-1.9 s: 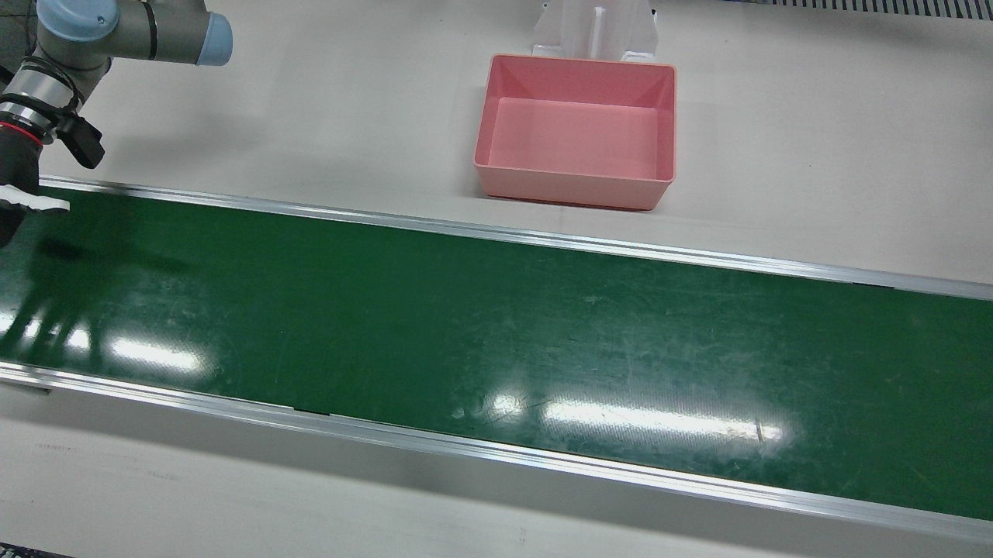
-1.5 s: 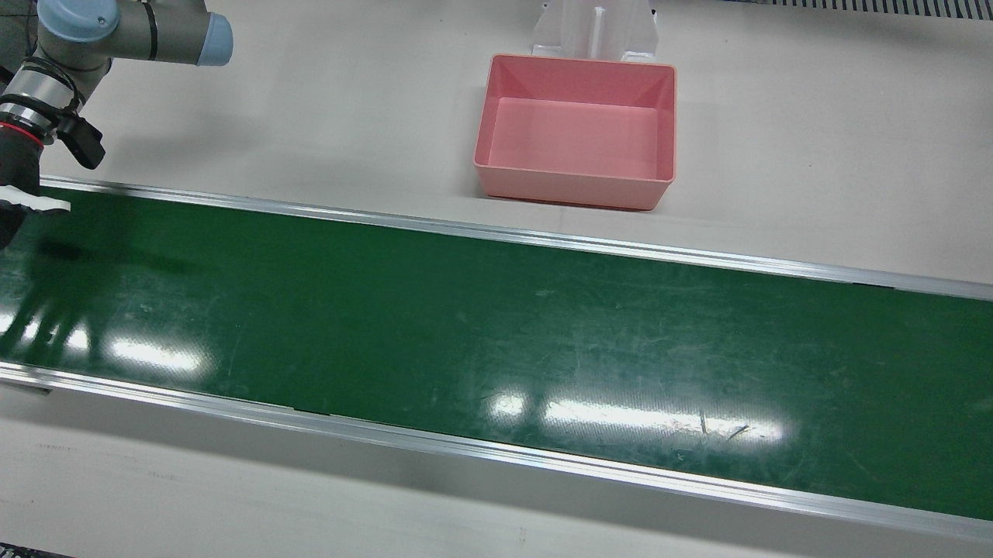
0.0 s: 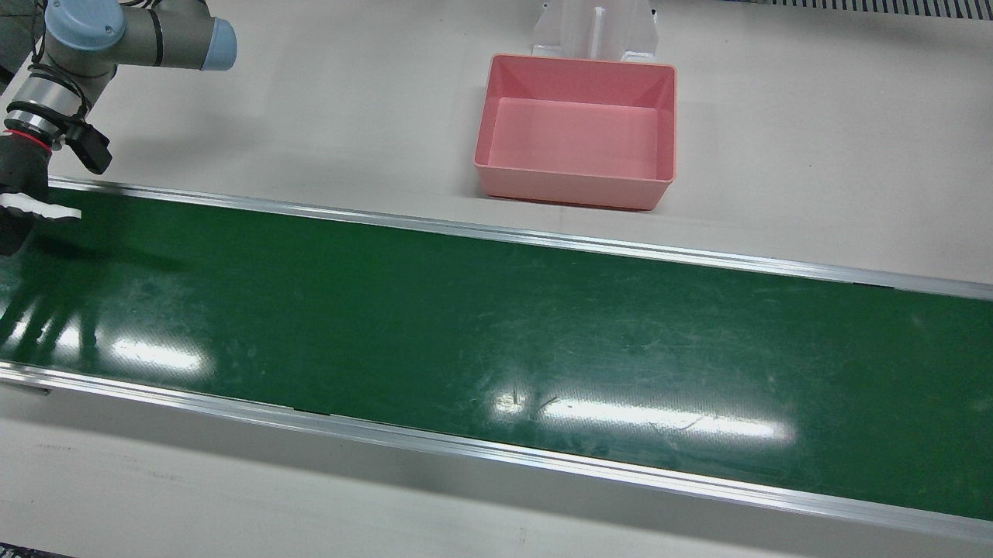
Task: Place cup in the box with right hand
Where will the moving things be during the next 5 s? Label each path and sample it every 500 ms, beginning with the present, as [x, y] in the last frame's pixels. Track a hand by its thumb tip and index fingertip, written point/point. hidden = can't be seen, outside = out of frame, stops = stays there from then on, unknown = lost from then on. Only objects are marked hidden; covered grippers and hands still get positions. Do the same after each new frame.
light blue plastic cup: hidden hidden hidden [970, 394] [895, 378] [828, 365] [771, 357] [716, 349] [662, 341] [592, 332] [510, 321]
five-fingered robot hand: [81, 214]/[0, 318] [84, 215]/[0, 319] [87, 216]/[0, 321] [104, 220]/[10, 326] [157, 230]/[46, 338] [190, 235]/[71, 344] stops

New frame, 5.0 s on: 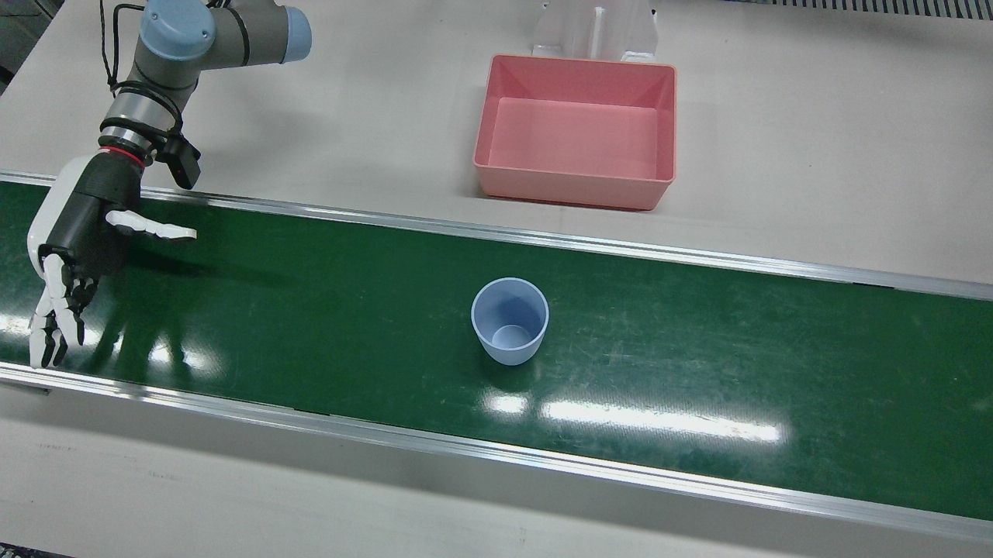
light blue plastic cup: [509, 321] [463, 315] [412, 308] [352, 301] [295, 293] [241, 286] [187, 278] [147, 268] [106, 258] [128, 212] [268, 100]
five-fingered robot hand: [196, 234]/[78, 344] [197, 235]/[80, 346] [200, 235]/[85, 347] [205, 233]/[91, 345] [210, 233]/[98, 344] [216, 233]/[106, 345] [219, 234]/[113, 344] [187, 240]/[105, 328] [154, 246]/[97, 311] [181, 209]/[144, 263] [317, 93]/[295, 155]

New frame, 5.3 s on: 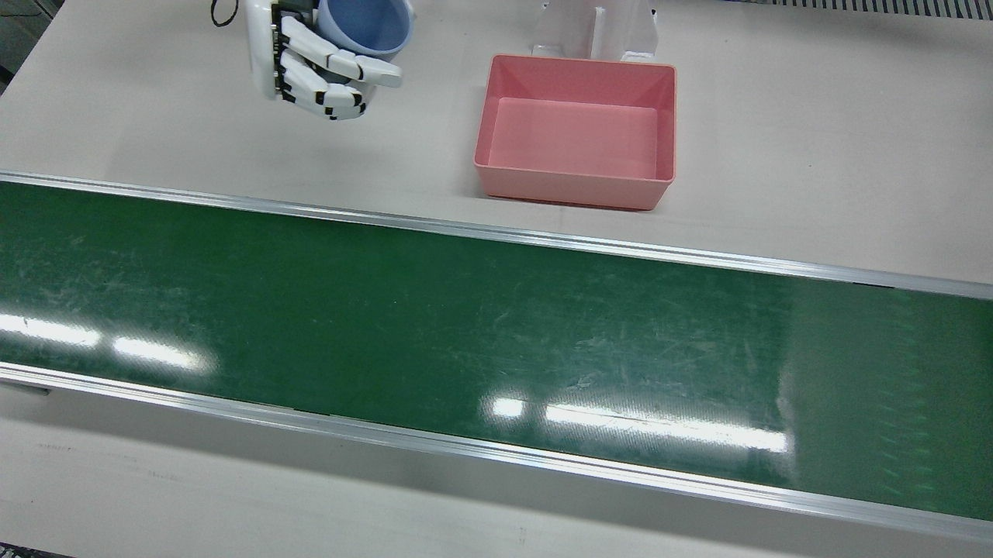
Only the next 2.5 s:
light blue plastic cup: [366, 22] [448, 66] [530, 110] [583, 135] [606, 142] [630, 149]
five-fingered robot hand: [413, 12]/[400, 79] [494, 12]/[490, 86] [575, 11]/[580, 94] [570, 14]/[568, 110] [479, 21]/[452, 136] [387, 28]/[336, 161]

